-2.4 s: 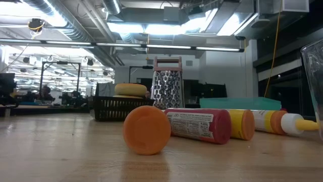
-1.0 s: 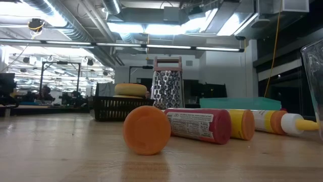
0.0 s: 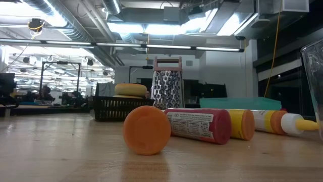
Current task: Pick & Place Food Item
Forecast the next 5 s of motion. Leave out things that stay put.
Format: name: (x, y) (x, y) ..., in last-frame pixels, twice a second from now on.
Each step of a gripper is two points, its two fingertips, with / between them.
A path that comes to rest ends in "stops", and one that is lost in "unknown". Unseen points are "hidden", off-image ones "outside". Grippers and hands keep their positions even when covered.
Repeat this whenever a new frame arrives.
green squeeze bottle: hidden hidden (64, 72) (50, 116) (54, 116) (51, 116) (48, 116) (45, 117) hidden hidden hidden
robot's left gripper: outside outside outside (27, 8)/outside (79, 74)/(75, 82) (76, 91)/(61, 96) (69, 112)/(53, 122) (60, 120)/(44, 131) (93, 75)/(93, 77) outside outside

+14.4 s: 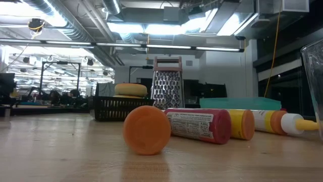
clear plastic container: (315, 83) (315, 83) (315, 83) (315, 83) (315, 83) (315, 83) (315, 83) (315, 83) (313, 80) (306, 68) (317, 70)

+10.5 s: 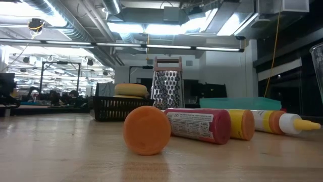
orange squeeze bottle: (147, 130) (147, 130) (147, 130) (147, 130) (147, 130) (147, 130) (147, 130) (147, 130) (147, 130) (143, 132) (137, 135)
clear plastic container: (319, 70) (320, 62) (321, 57) stops
red squeeze bottle: (197, 125) (197, 125) (197, 125) (197, 125) (197, 125) (197, 125) (197, 125) (197, 125) (197, 125) (200, 125) (204, 125)
robot's left gripper: outside outside outside outside outside outside outside outside (155, 61)/(170, 46) (125, 131)/(148, 125) (140, 116)/(167, 104)

